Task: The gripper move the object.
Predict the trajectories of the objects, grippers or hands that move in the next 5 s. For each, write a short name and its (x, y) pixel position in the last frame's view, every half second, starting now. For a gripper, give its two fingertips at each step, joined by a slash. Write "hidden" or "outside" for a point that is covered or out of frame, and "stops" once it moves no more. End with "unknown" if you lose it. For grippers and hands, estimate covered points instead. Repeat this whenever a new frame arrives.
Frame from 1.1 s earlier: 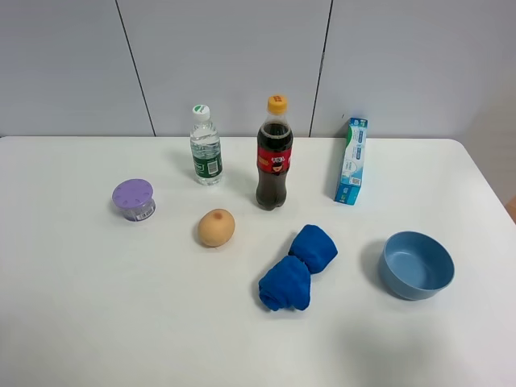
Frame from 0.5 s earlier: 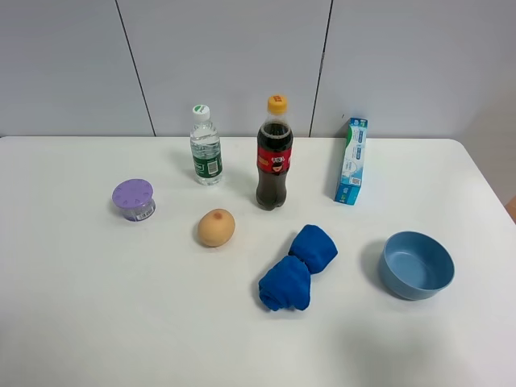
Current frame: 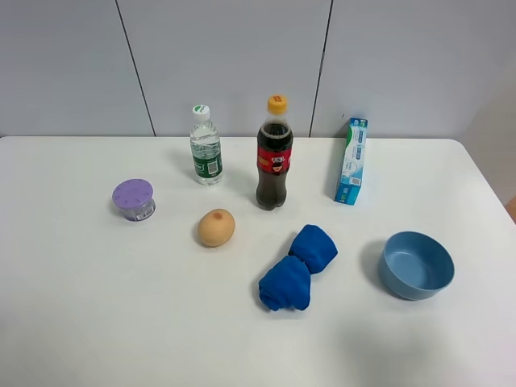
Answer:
small jar with purple lid: (134, 200) (134, 200) (134, 200) (134, 200) (134, 200) (134, 200) (134, 200) (148, 195) (163, 209) (171, 253) (179, 272)
black robot gripper: outside (10, 165)/(10, 147) (76, 169)/(70, 149) (127, 180)/(119, 158) (148, 197)/(144, 174) (152, 204)/(150, 184) (151, 207)/(149, 187) (161, 209)/(159, 182) (174, 232)/(173, 196) (180, 284)/(185, 237) (184, 306)/(191, 252)

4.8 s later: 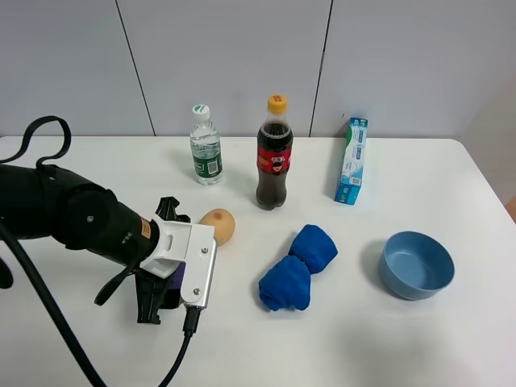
small jar with purple lid: (172, 270) (191, 276) (208, 279) (214, 277) stops
black robot gripper: (176, 305)/(185, 251) (195, 307)/(201, 255) (215, 310)/(216, 259) (228, 300)/(217, 257) (232, 266)/(220, 235) (229, 232)/(224, 210) outside outside outside outside outside

